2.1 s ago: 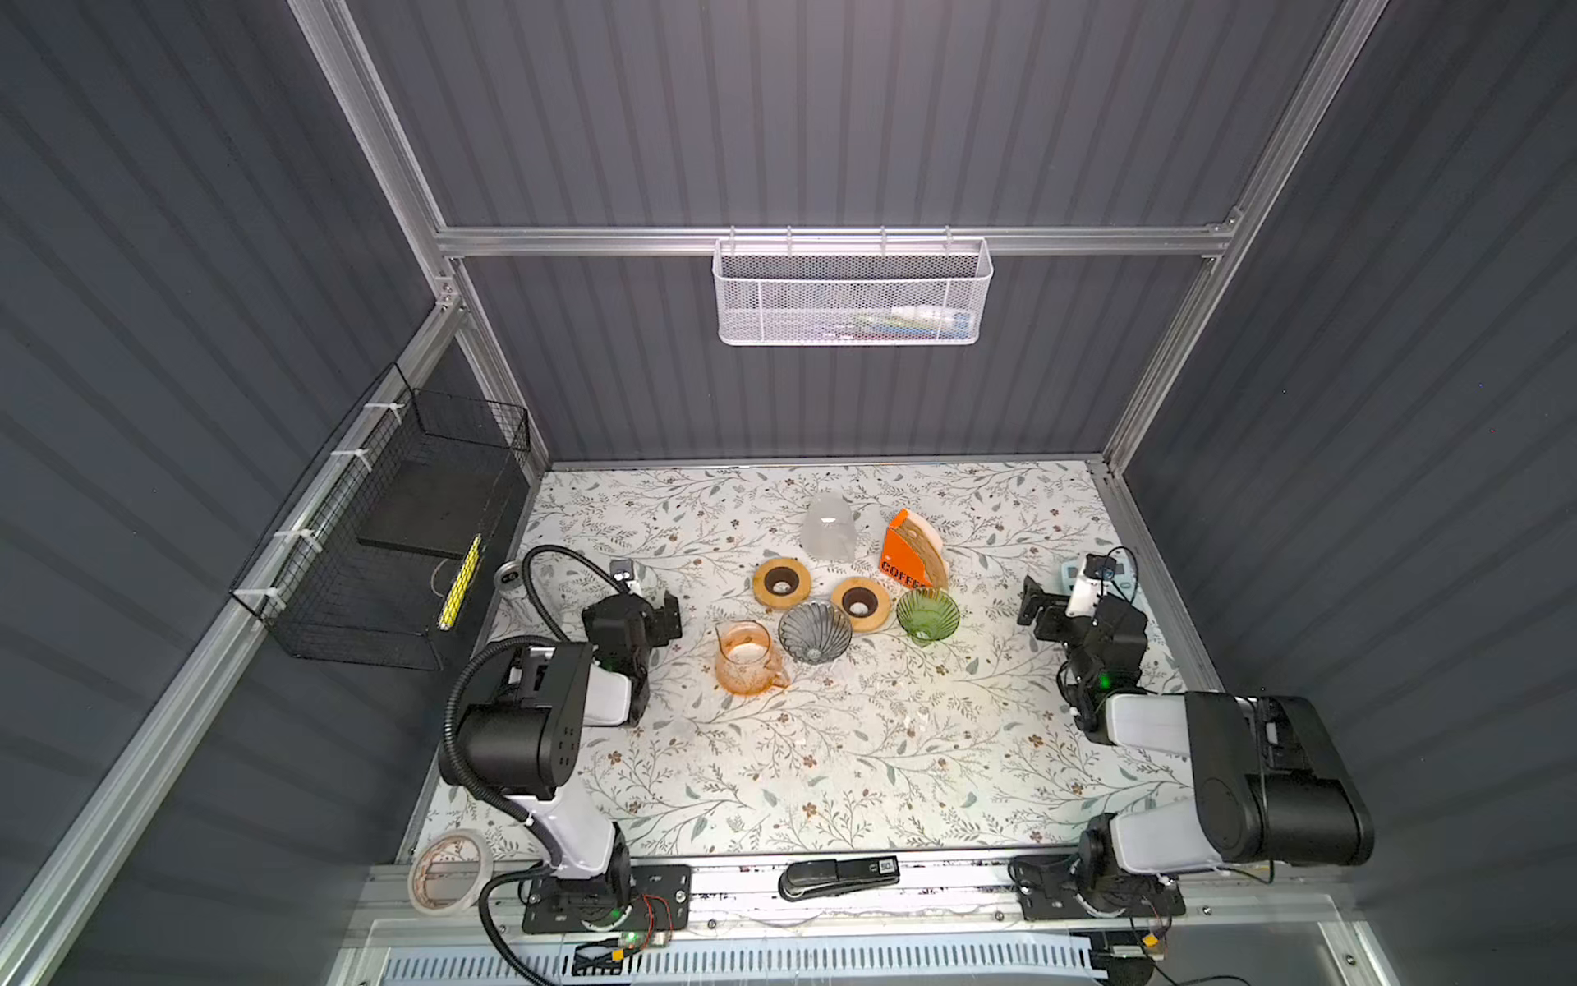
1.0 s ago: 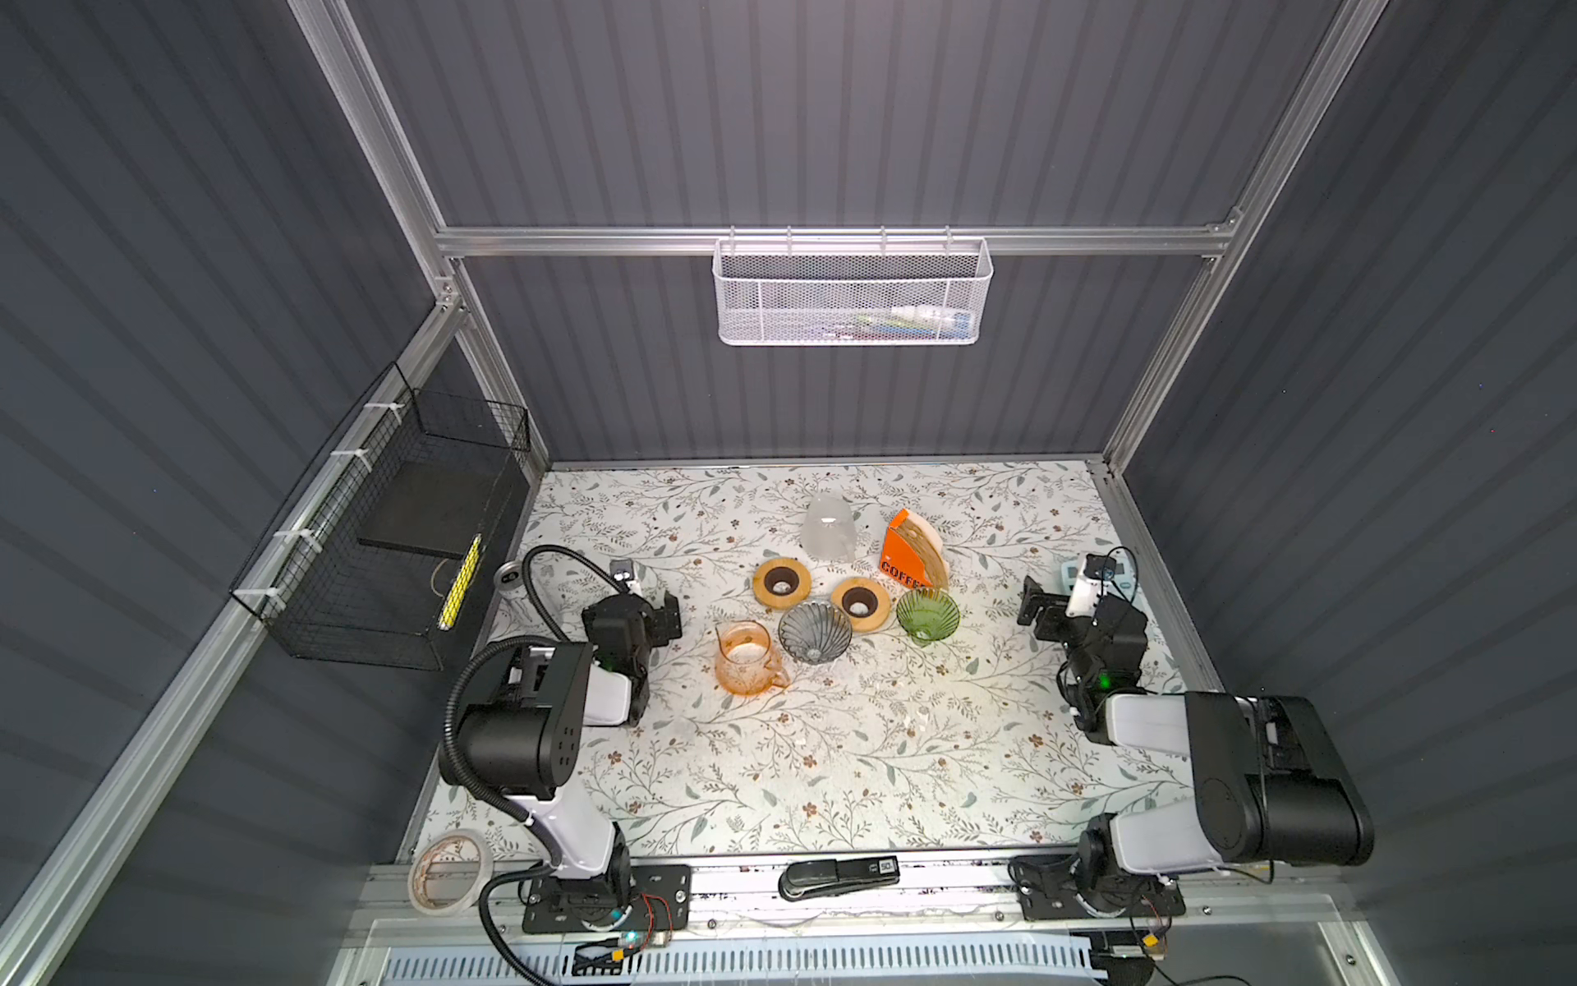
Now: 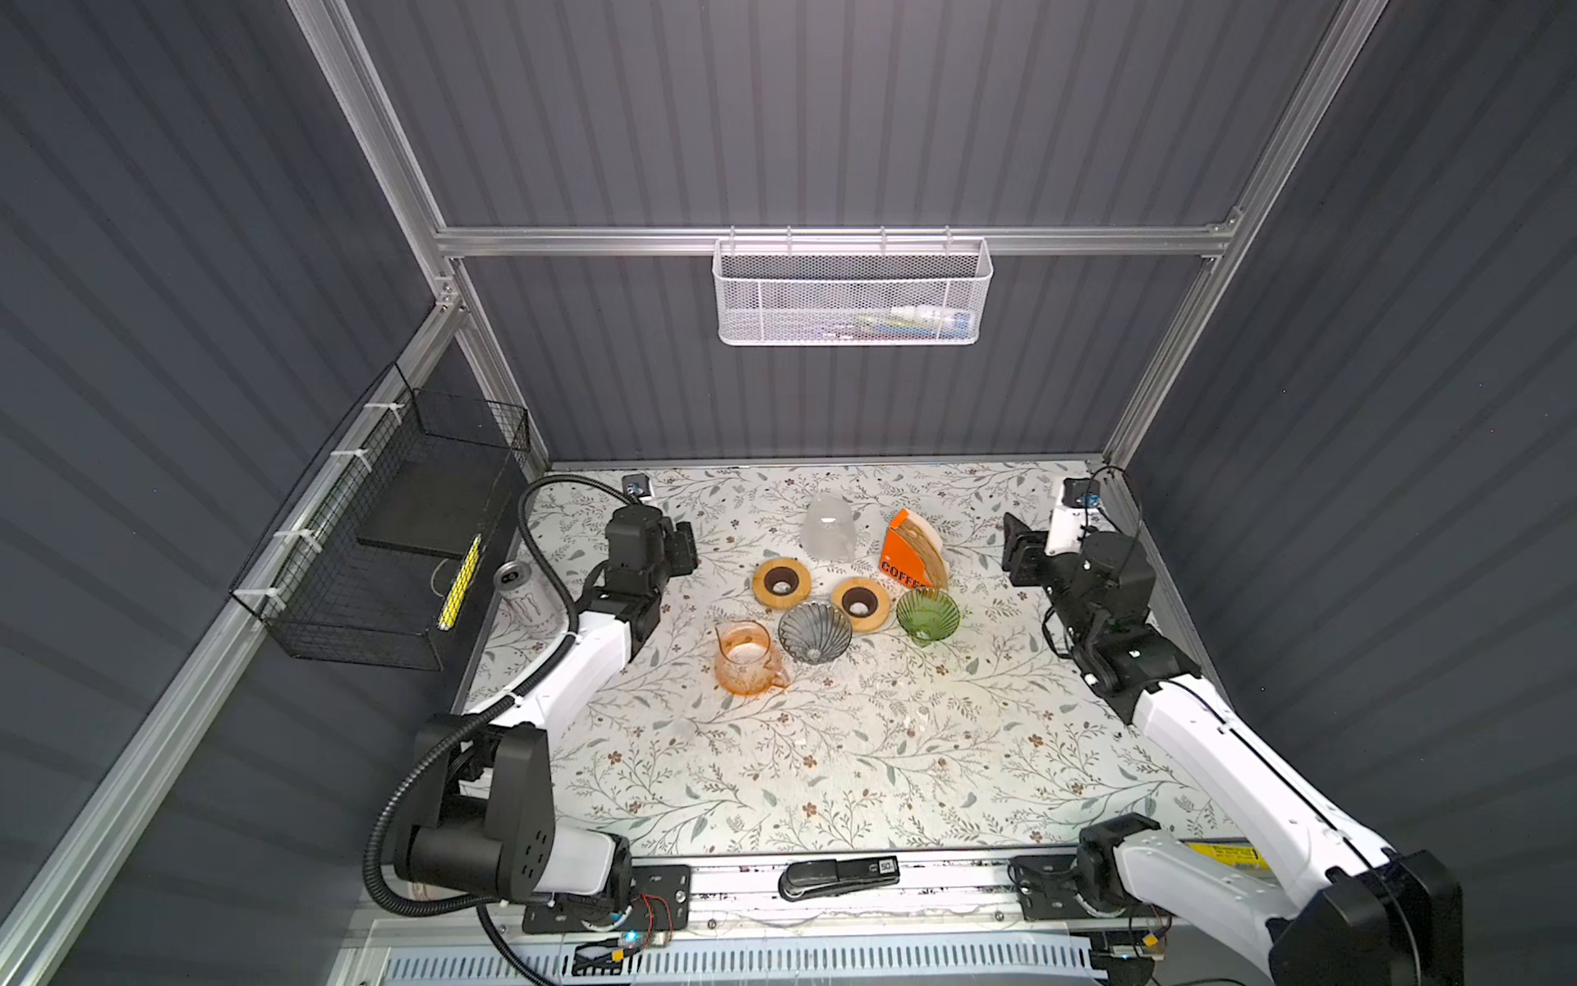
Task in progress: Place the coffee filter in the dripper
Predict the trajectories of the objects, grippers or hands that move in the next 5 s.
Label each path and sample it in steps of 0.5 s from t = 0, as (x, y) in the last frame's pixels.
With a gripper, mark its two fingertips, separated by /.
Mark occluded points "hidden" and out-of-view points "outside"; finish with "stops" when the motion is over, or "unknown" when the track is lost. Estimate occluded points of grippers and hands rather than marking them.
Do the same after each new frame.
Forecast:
robot's left gripper: (644, 531)/(685, 526) (660, 545)/(699, 537) (668, 572)/(705, 563) (670, 580)/(706, 571) (677, 584)/(711, 576) stops
robot's right gripper: (1004, 517)/(1045, 515) (890, 538)/(919, 529) (838, 557)/(862, 548) (837, 542)/(856, 537) stops

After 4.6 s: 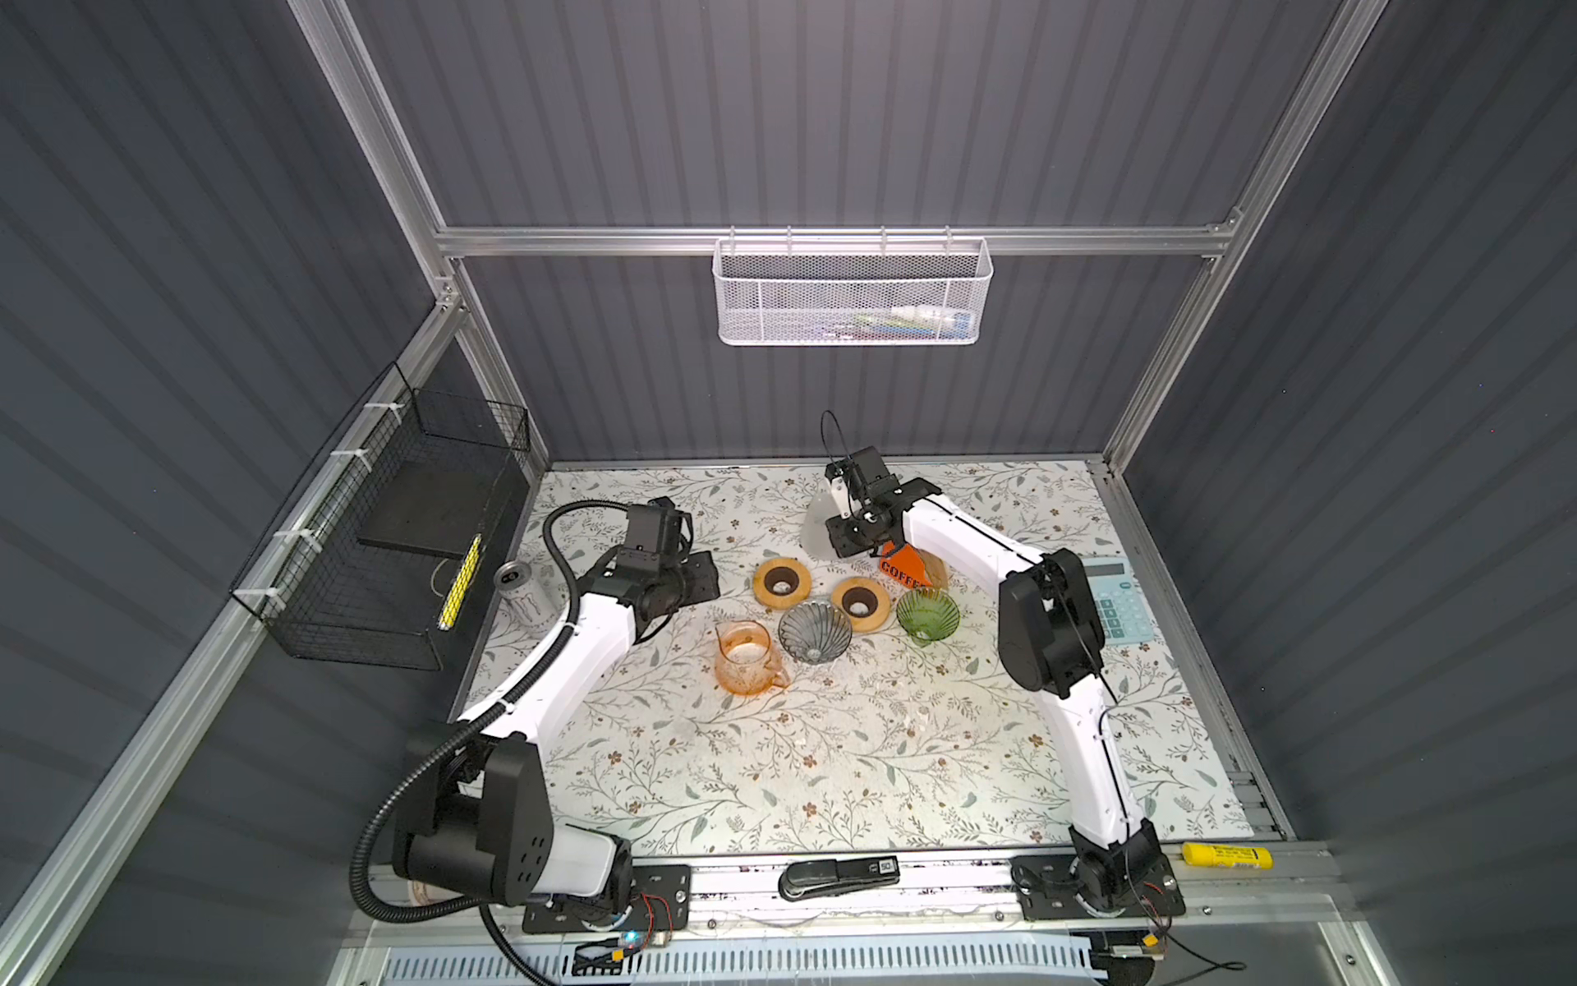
frosted glass carafe: (828, 528) (828, 528) (828, 528) (828, 527) (829, 527) (824, 536) (814, 552) (807, 569) (811, 634) (801, 709) (769, 741)
robot's right gripper: (833, 543)/(846, 538) (834, 545)/(846, 541) (837, 546)/(844, 543) (838, 546)/(845, 544) (843, 543)/(849, 540) (842, 551)/(848, 548) (836, 552)/(843, 549) (835, 590)/(843, 585) (843, 652)/(850, 646) (845, 746)/(850, 737) (807, 760)/(812, 751)

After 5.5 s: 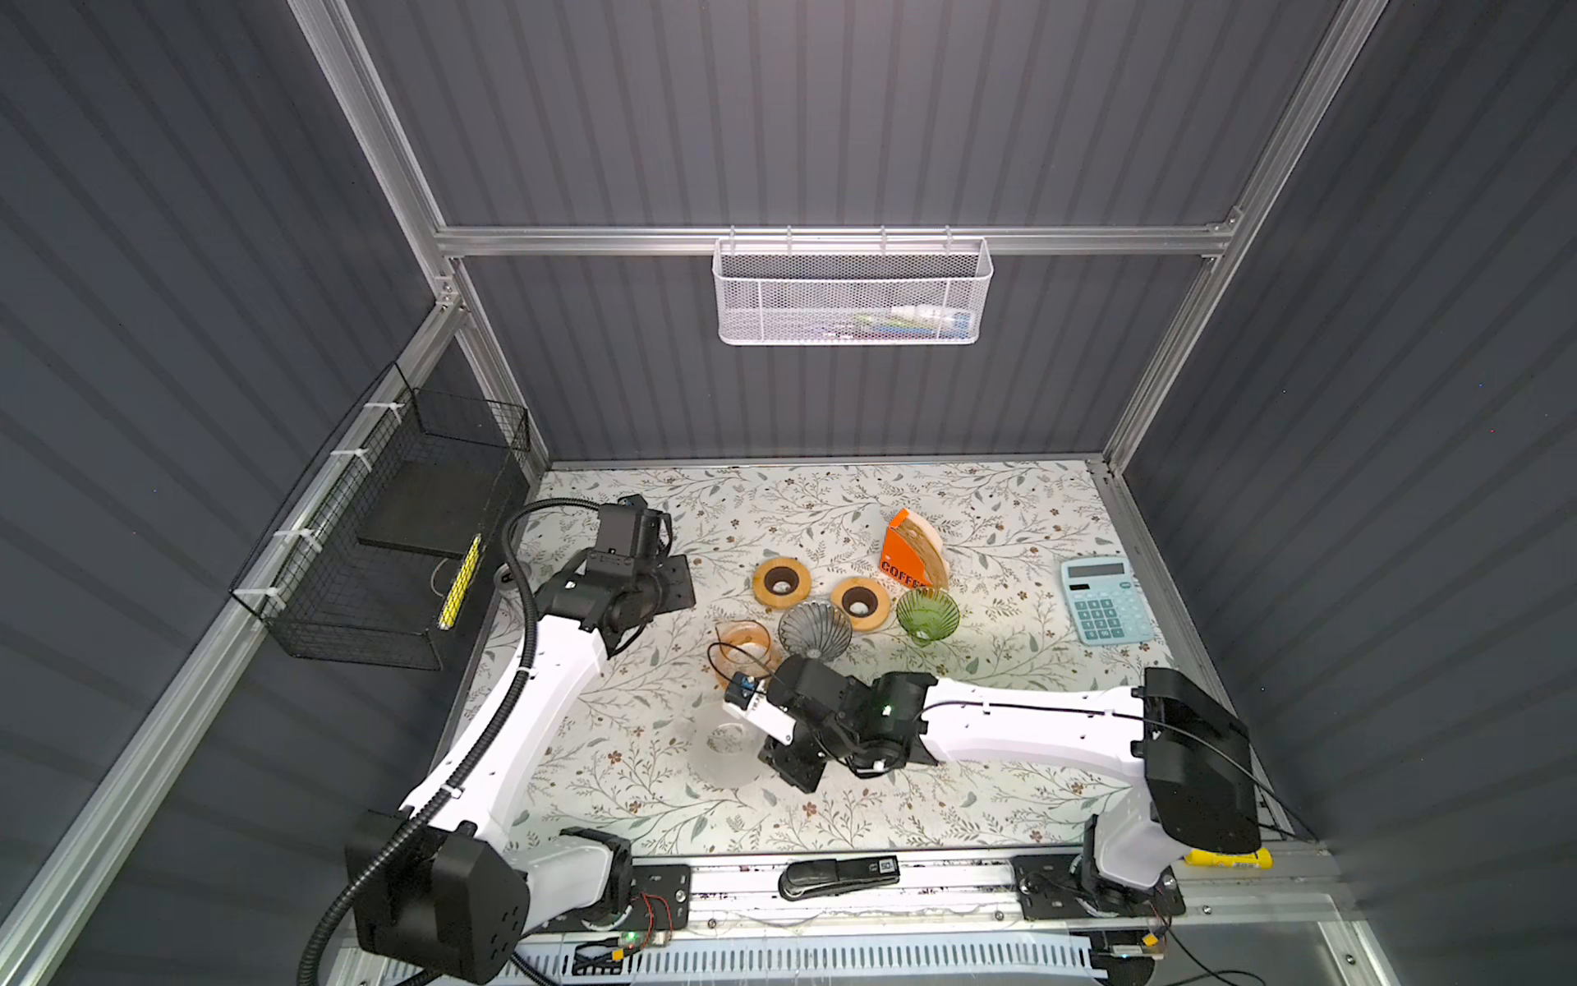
robot's left gripper: (652, 586)/(687, 579) (646, 596)/(682, 589) (646, 596)/(682, 589) (646, 596)/(682, 589) (645, 595)/(682, 588) (644, 593)/(681, 586) (642, 595)/(679, 588) (645, 577)/(682, 570) (675, 533)/(710, 527) (702, 538)/(733, 530) (702, 527)/(730, 516)
robot's right gripper: (762, 757)/(766, 748) (746, 762)/(750, 753) (738, 761)/(741, 752) (736, 761)/(738, 752) (733, 762)/(736, 749) (730, 761)/(738, 731) (733, 755)/(742, 723) (735, 724)/(748, 691) (802, 611)/(827, 588) (812, 533)/(837, 523) (804, 557)/(828, 548)

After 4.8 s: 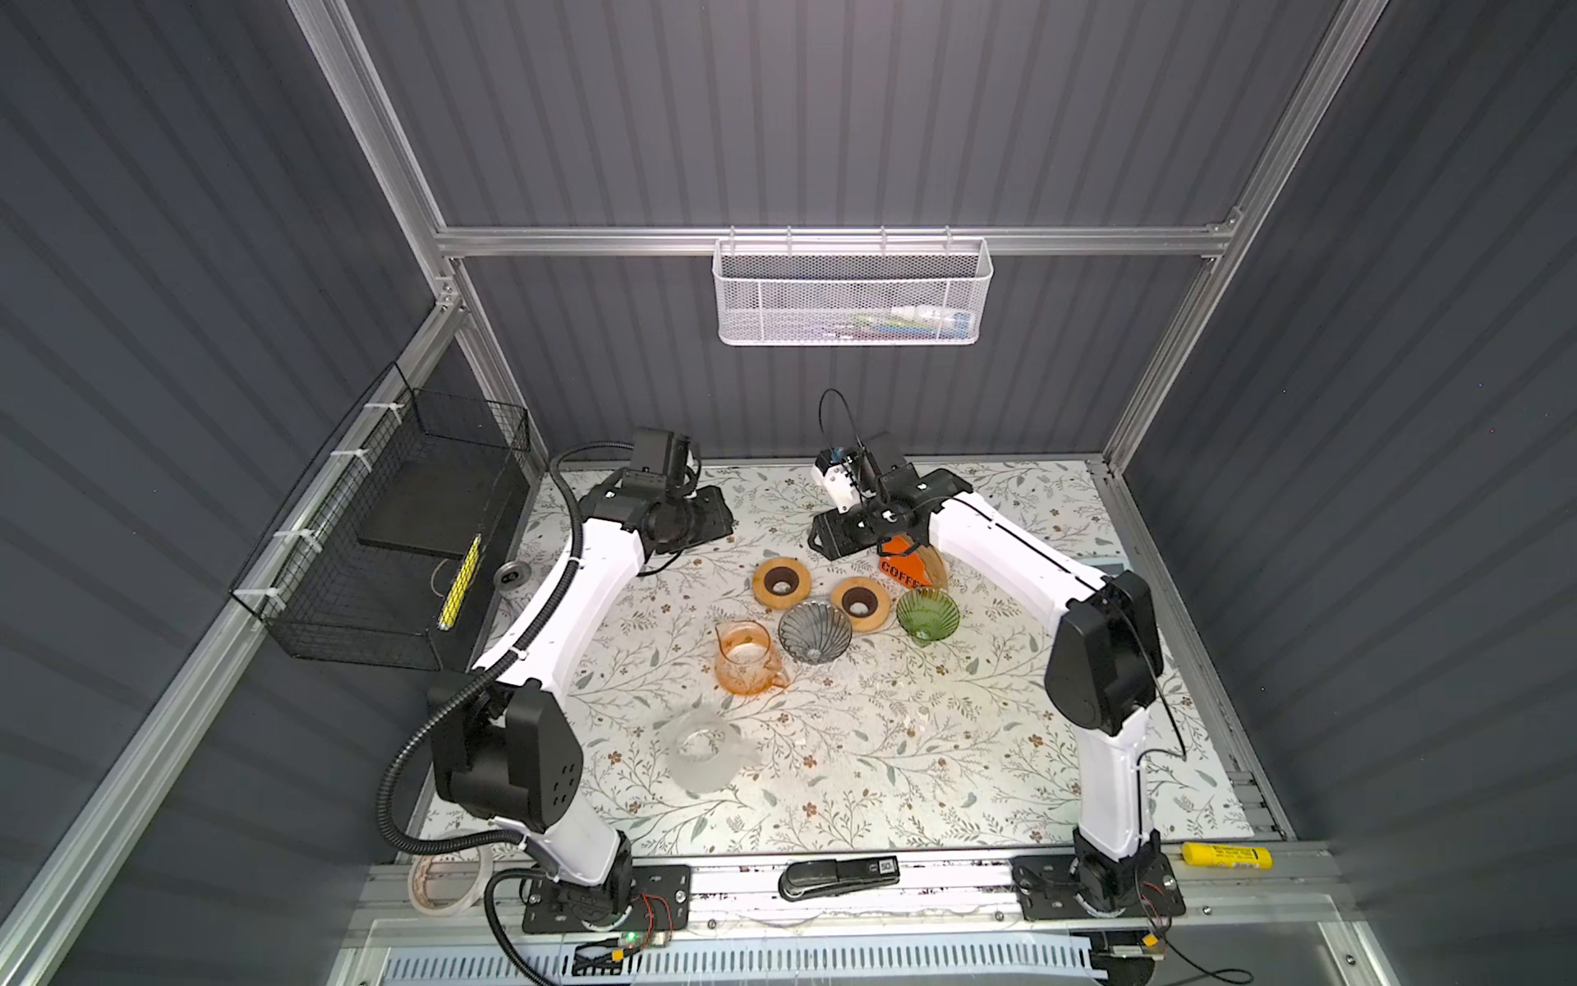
wooden ring holder: (781, 584) (781, 584) (781, 584) (781, 584) (781, 584) (781, 584) (781, 584) (780, 577) (777, 542) (784, 547) (753, 626)
robot's left gripper: (702, 527)/(732, 517) (703, 533)/(732, 521) (705, 530)/(733, 519) (702, 542)/(731, 531) (700, 542)/(729, 530) (698, 544)/(727, 533) (696, 544)/(726, 533) (693, 545)/(723, 533) (683, 545)/(714, 533) (641, 535)/(675, 523) (612, 554)/(643, 539)
robot's right gripper: (809, 545)/(833, 536) (797, 560)/(822, 551) (791, 570)/(819, 559) (783, 577)/(810, 567) (786, 581)/(811, 571) (783, 582)/(807, 572) (784, 582)/(802, 573) (787, 579)/(801, 573) (784, 536)/(799, 530) (795, 538)/(811, 531) (758, 616)/(773, 605)

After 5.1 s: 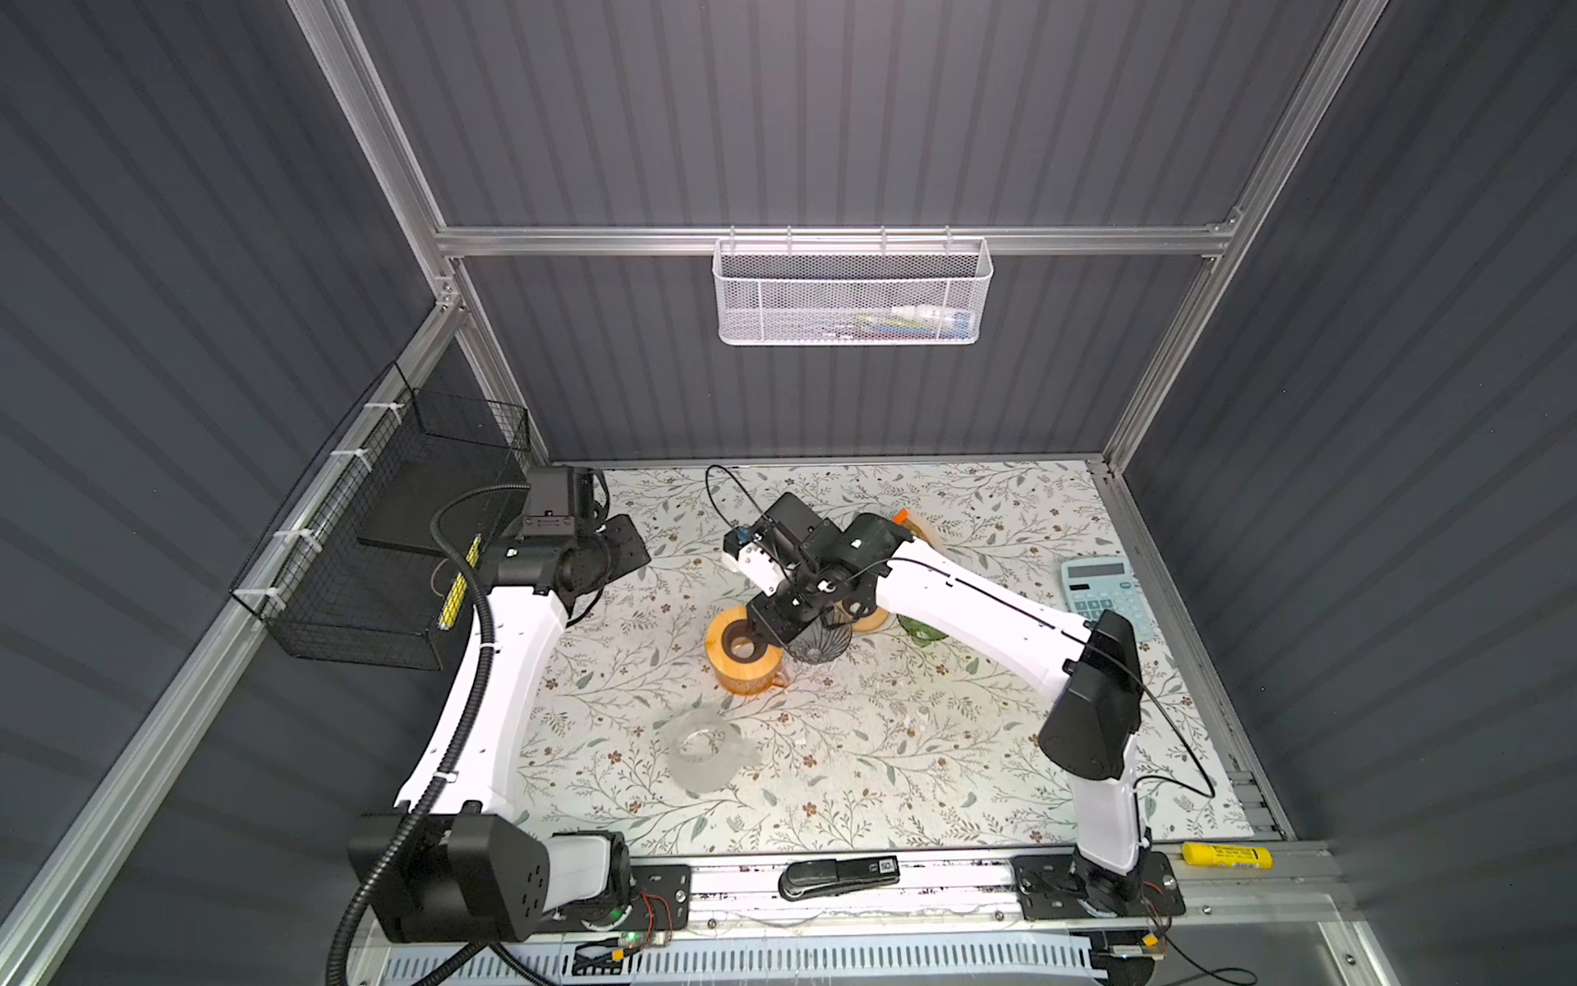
wooden ring holder: (744, 646) (724, 688) (702, 710) (698, 719) (695, 727) stops
robot's left gripper: (608, 558)/(639, 542) (591, 567)/(623, 550) (585, 574)/(618, 557) (581, 576)/(615, 559) (579, 577)/(614, 560) (578, 580)/(613, 562) (576, 580)/(612, 562) (574, 580)/(611, 562) (578, 579)/(615, 562) (606, 555)/(640, 538) (641, 528)/(670, 512)
robot's right gripper: (752, 635)/(766, 623) (732, 680)/(745, 666) (710, 702)/(724, 688) (701, 715)/(715, 701) (702, 718)/(716, 703) (703, 723)/(717, 708) (702, 724)/(717, 708) (697, 726)/(717, 705) (694, 703)/(716, 678) (744, 651)/(768, 633) (860, 559)/(884, 554)

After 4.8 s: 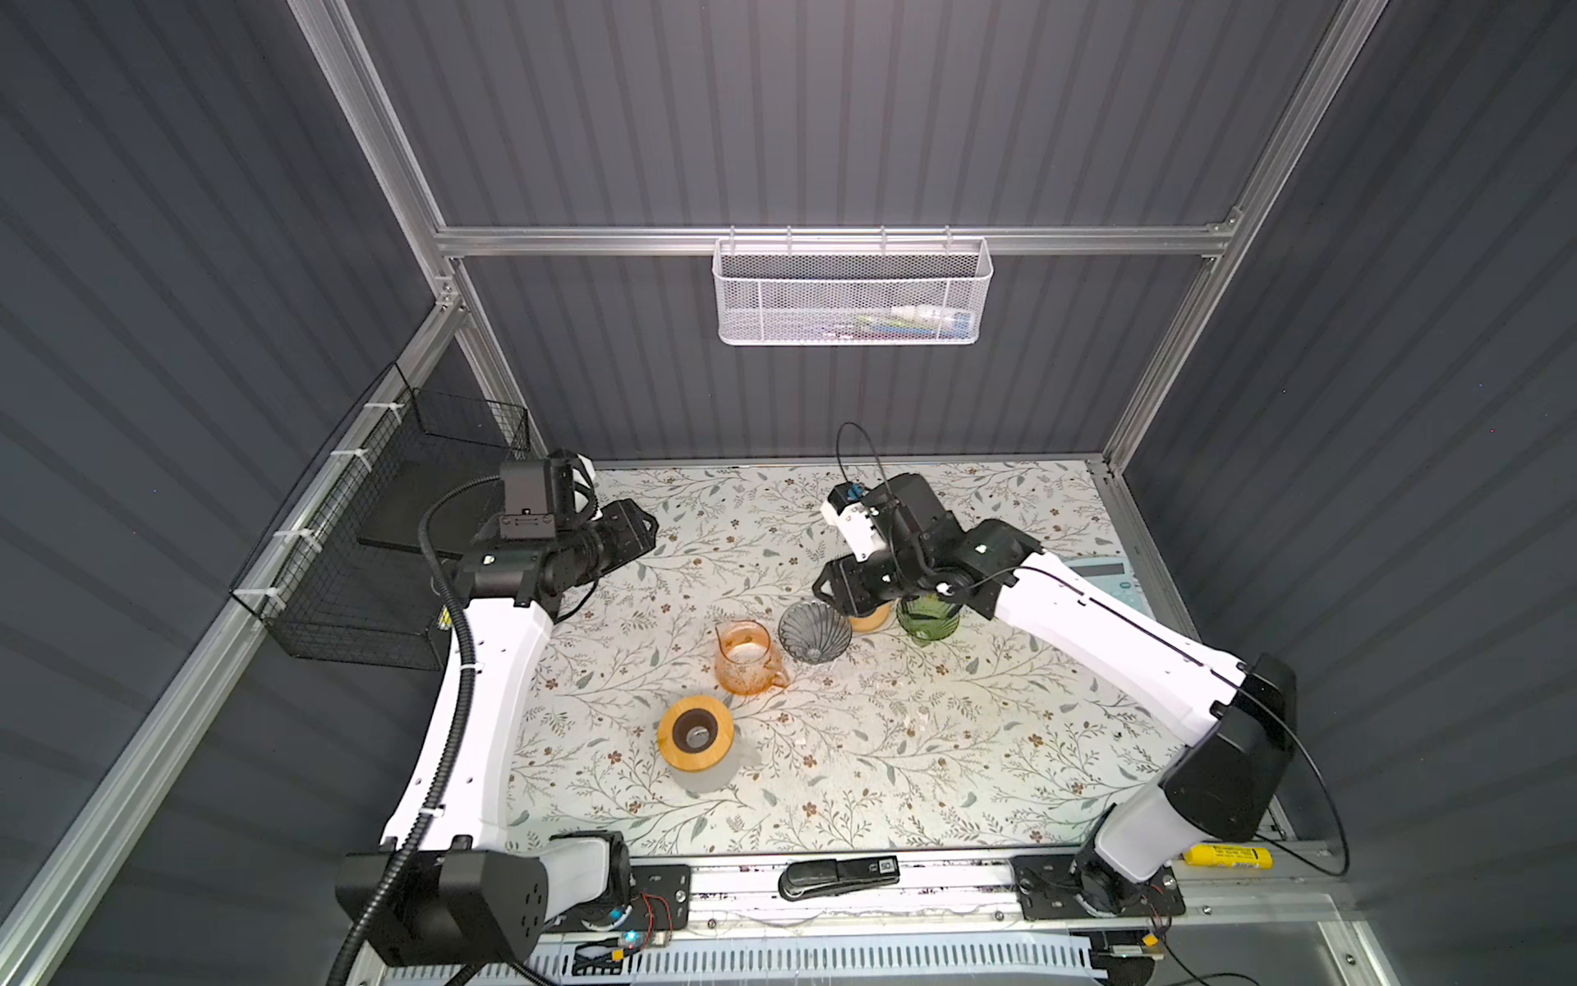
green glass dripper: (926, 616) (926, 616) (926, 616) (926, 616) (926, 616) (926, 616) (922, 611) (911, 609) (871, 598) (798, 611) (729, 677)
robot's left gripper: (625, 539)/(655, 523) (682, 513)/(710, 500) (702, 513)/(728, 501) (714, 541)/(739, 530) (716, 539)/(740, 528) (714, 539)/(739, 528) (714, 539)/(738, 528) (701, 545)/(726, 533) (659, 590)/(688, 577) (608, 642)/(639, 628) (588, 690)/(620, 674)
robot's right gripper: (816, 591)/(840, 581) (909, 546)/(932, 546) (938, 574)/(963, 577) (945, 614)/(972, 618) (941, 619)/(965, 623) (940, 613)/(958, 616) (942, 614)/(946, 615) (943, 608)/(945, 609) (907, 595)/(909, 595) (814, 593)/(816, 593) (741, 664)/(743, 662)

